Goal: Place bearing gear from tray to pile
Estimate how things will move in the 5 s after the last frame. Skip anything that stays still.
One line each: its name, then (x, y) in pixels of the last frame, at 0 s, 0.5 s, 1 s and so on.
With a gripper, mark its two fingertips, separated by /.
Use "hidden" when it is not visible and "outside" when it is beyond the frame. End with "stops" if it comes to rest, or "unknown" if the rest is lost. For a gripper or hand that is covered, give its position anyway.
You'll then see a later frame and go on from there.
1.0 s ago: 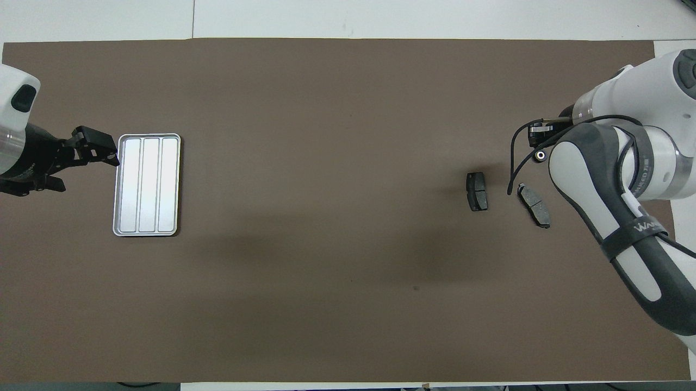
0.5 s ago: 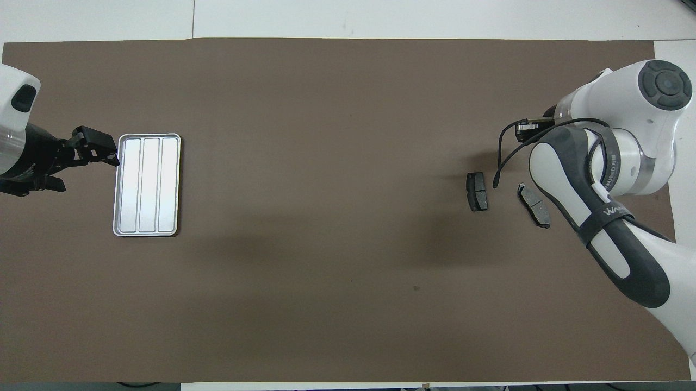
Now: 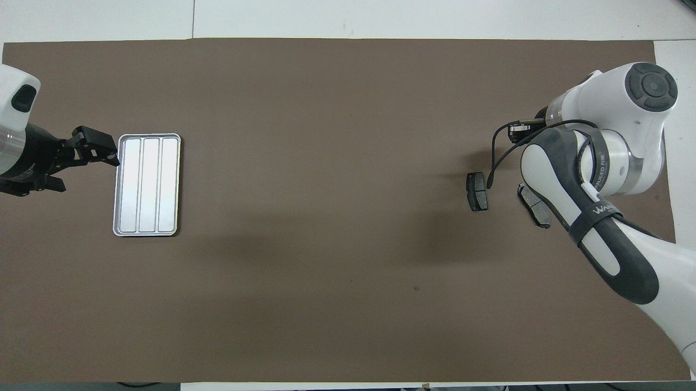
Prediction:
robot's right gripper: (514, 140)/(504, 140) (507, 144)/(498, 144) (505, 150)/(496, 150) (504, 152)/(495, 152) (510, 150)/(491, 151) (523, 133)/(502, 134) (597, 121)/(547, 122) (674, 141)/(614, 140) outside/(639, 156) outside/(634, 163) (691, 169)/(629, 167)

